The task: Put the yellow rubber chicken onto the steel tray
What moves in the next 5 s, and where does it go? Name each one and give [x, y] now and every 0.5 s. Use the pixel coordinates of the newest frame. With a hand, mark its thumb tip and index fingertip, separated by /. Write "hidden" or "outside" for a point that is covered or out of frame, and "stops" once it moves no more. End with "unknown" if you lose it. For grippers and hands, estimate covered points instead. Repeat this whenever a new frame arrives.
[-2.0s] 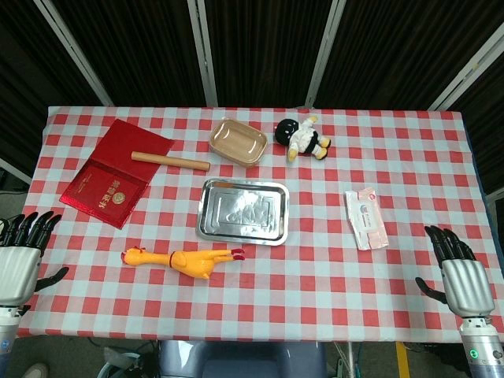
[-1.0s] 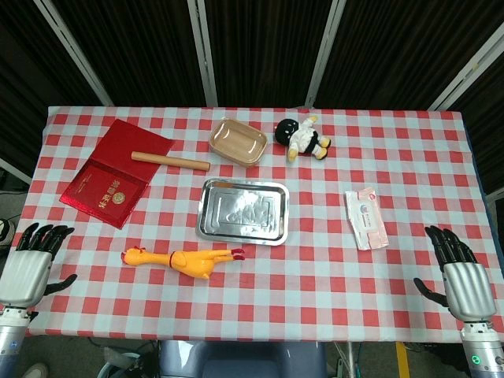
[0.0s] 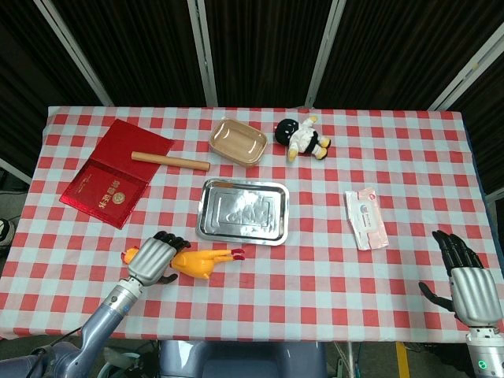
yellow rubber chicken: [184, 261] [184, 260] [185, 258] [204, 250] [238, 240] [280, 239] [299, 248] [310, 250] [315, 251] [319, 255] [318, 256]
left hand: [176, 276]/[190, 245] [178, 269]/[187, 248] [180, 267]/[187, 247] [196, 259]/[206, 239] [231, 247]/[245, 228] [276, 247]/[291, 226] [296, 255]/[311, 235] [307, 259]/[321, 237] [312, 261]/[325, 238] [316, 265]/[330, 242] [315, 265]/[328, 244]
right hand: [420, 283]/[433, 232] [419, 285]/[433, 233] [416, 285]/[429, 233] [398, 286]/[405, 230] [374, 285]/[371, 226] [357, 277]/[349, 219] [352, 272]/[344, 216] [347, 276]/[339, 220] [343, 280]/[331, 229] [337, 278]/[326, 238] [337, 272]/[332, 243]

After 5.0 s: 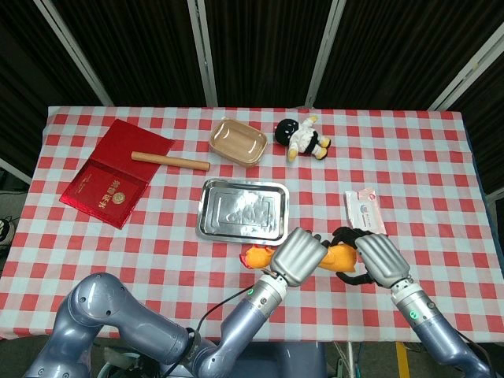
right hand: [337, 272]/[332, 243] [335, 272]/[332, 246] [334, 271]/[332, 246] [335, 272]/[331, 240] [335, 271]/[331, 245] [335, 270]/[331, 246] [336, 272]/[332, 248] [338, 275]/[332, 233] [339, 272]/[333, 246] [339, 271]/[333, 241] [342, 275]/[337, 224]

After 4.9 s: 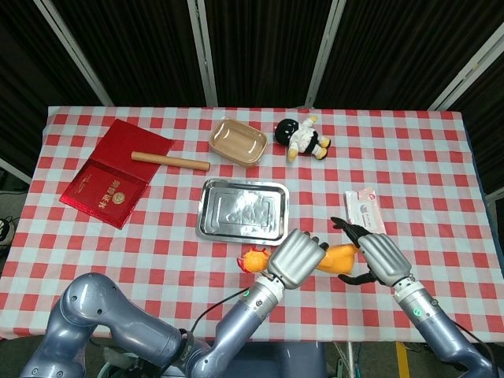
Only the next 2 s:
yellow rubber chicken: [317, 257] [305, 249] [275, 231] [242, 212] [235, 215]
left hand: [313, 268]/[328, 246] [303, 261]/[316, 238] [275, 242]/[283, 218] [244, 223]/[246, 199] [236, 225]/[242, 187]
right hand: [339, 276]/[333, 227] [356, 270]/[353, 213] [375, 265]/[379, 205] [385, 263]/[393, 203] [387, 263]/[395, 204]

